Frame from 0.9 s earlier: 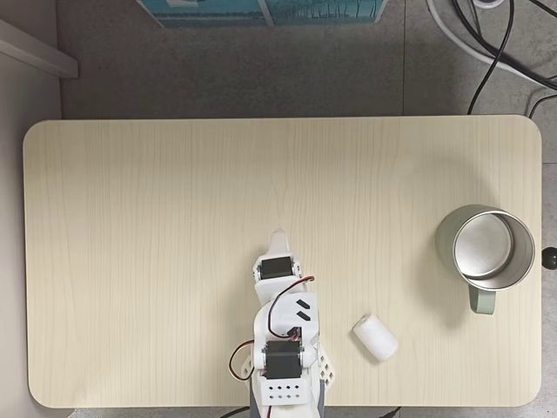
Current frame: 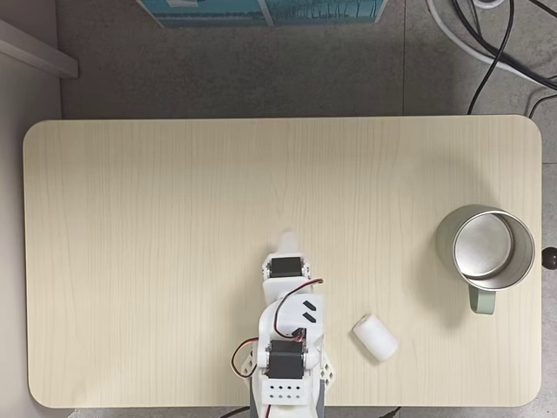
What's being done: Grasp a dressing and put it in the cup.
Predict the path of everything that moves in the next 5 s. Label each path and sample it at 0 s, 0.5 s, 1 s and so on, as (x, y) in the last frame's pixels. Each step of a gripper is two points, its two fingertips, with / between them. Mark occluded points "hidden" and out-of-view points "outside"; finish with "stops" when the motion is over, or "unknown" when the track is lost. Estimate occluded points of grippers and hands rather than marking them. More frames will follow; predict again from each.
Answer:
white gauze dressing roll: (375, 337) (375, 337) (375, 337) (375, 337) (375, 337) (376, 338) (377, 340) (376, 347) (387, 342) (419, 321) (464, 289)
white robot gripper: (288, 233)/(288, 228) (294, 235)/(294, 229) (335, 263)/(338, 255) (349, 300)/(362, 289) (363, 338)/(386, 323) (371, 353)/(393, 335) (373, 353)/(387, 332) (375, 355)/(382, 337) (385, 352)/(393, 333) (416, 330)/(426, 313) (460, 298)/(472, 282)

